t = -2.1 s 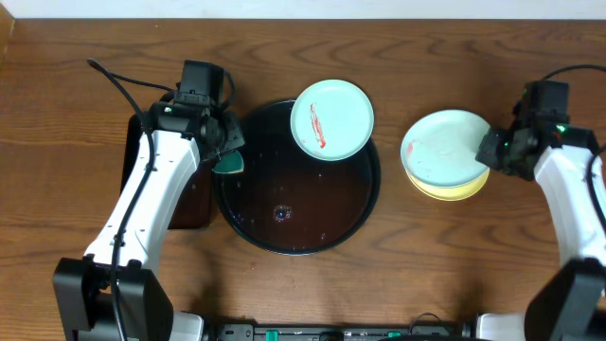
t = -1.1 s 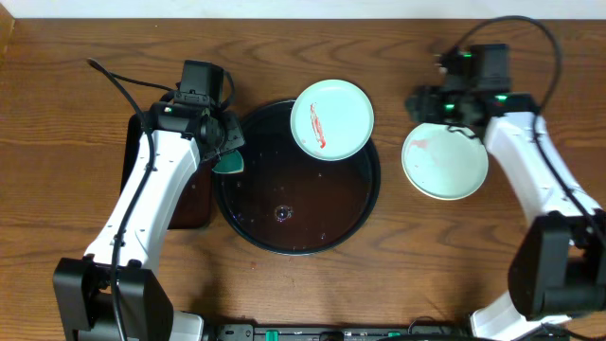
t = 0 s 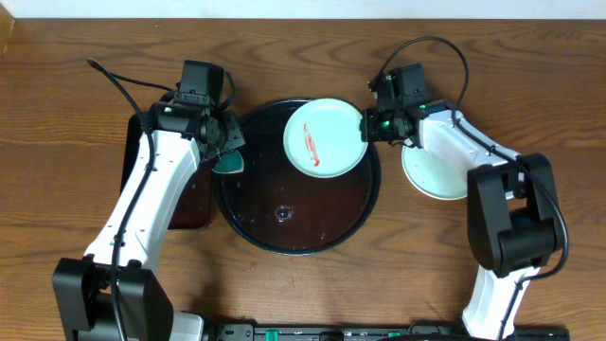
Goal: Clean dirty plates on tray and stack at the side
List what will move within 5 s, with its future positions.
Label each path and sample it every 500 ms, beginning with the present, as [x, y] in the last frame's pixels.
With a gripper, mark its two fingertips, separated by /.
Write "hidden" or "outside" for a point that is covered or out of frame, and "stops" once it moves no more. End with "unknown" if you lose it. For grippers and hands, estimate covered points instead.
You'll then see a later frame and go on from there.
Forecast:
mint green plate: [326, 137] [309, 154] [302, 171] [299, 173] [299, 172] [299, 172] [298, 172] stops
green and yellow sponge: [227, 154] [227, 154] [227, 154] [231, 157] [262, 157] [281, 163] [287, 179] [290, 170] [282, 180] [291, 164] [277, 152]
robot's left gripper: [222, 139]/[225, 138] [222, 139]/[225, 138] [222, 139]/[225, 138] [226, 142]/[228, 141] [260, 148]/[262, 147] [276, 157]/[278, 157] [299, 181]/[301, 181] [283, 147]/[285, 147] [280, 170]/[283, 171] [295, 152]/[298, 152] [264, 143]/[266, 143]
robot's right gripper: [361, 128]/[361, 128] [336, 158]/[336, 158] [337, 158]/[345, 158] [336, 161]/[336, 161] stops

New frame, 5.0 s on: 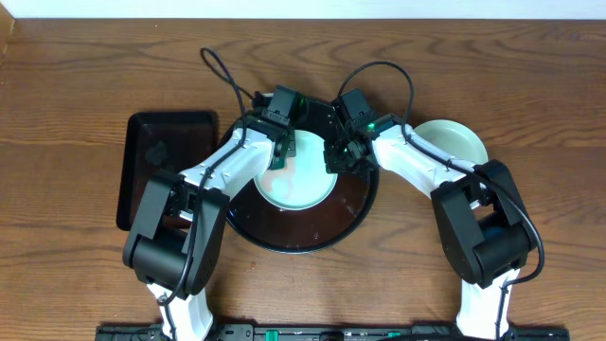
mint green plate: [294, 170] [294, 170] [294, 170] [297, 171] [299, 171] [301, 173] [306, 176] [337, 148] [354, 124] [364, 125] [370, 154]
green and yellow sponge: [277, 152] [275, 157] [275, 169] [282, 183] [293, 172] [278, 167] [250, 167] stops
robot's left gripper: [265, 142]/[268, 142] [287, 151]/[289, 151] [274, 155]/[277, 155] [287, 181]/[289, 181] [301, 159]/[303, 159] [257, 155]/[259, 155] [249, 154]/[251, 154] stops
robot's right gripper: [334, 164]/[334, 164] [334, 164]/[334, 164] [334, 164]/[334, 164] [334, 164]/[334, 164] [336, 163]/[336, 163] [336, 163]/[336, 163] [347, 165]/[347, 165] [375, 131]/[375, 131] [383, 119]/[383, 119] [388, 116]/[388, 116] [397, 137]/[397, 137]

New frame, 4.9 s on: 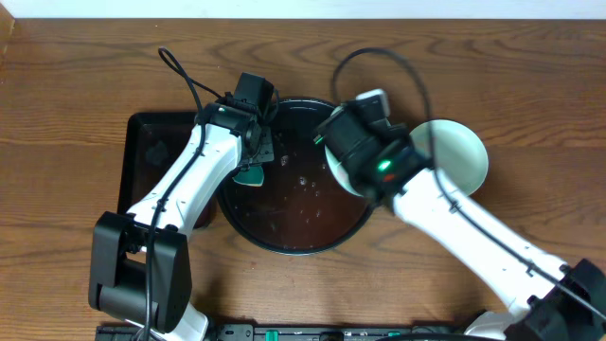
mint green plate: [367, 154] [405, 151] [449, 152] [444, 157] stops
green and yellow sponge: [250, 167] [249, 166] [248, 166] [226, 163] [174, 156] [184, 169] [187, 172] stops
robot's left gripper: [248, 153]/[251, 153] [248, 153]/[251, 153] [248, 152]/[251, 152] [230, 139]/[233, 138] [172, 142]/[174, 142] [164, 167]/[196, 163] [136, 142]/[178, 137] stops
robot's right gripper: [393, 134]/[393, 134] [456, 145]/[456, 145] [495, 168]/[495, 168] [461, 152]/[486, 163] [406, 140]/[437, 144] [402, 142]/[434, 146] [408, 141]/[442, 145] [445, 122]/[503, 122] [485, 139]/[552, 143] [477, 152]/[536, 159] [452, 187]/[502, 189]

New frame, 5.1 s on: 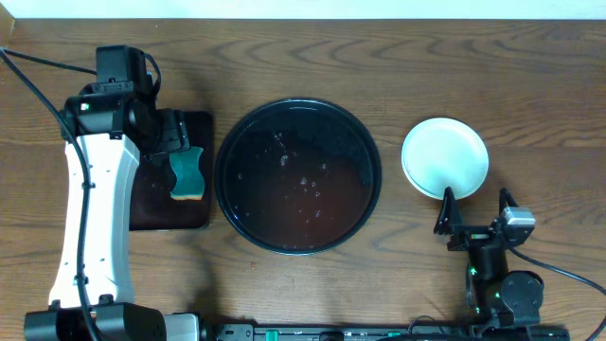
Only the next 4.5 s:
robot's left gripper: [133, 141]/[176, 135] [133, 141]/[176, 135] [133, 141]/[176, 135] [139, 127]/[181, 120] [151, 156]/[193, 151] [164, 189]/[205, 187] [165, 194]/[206, 192] stops

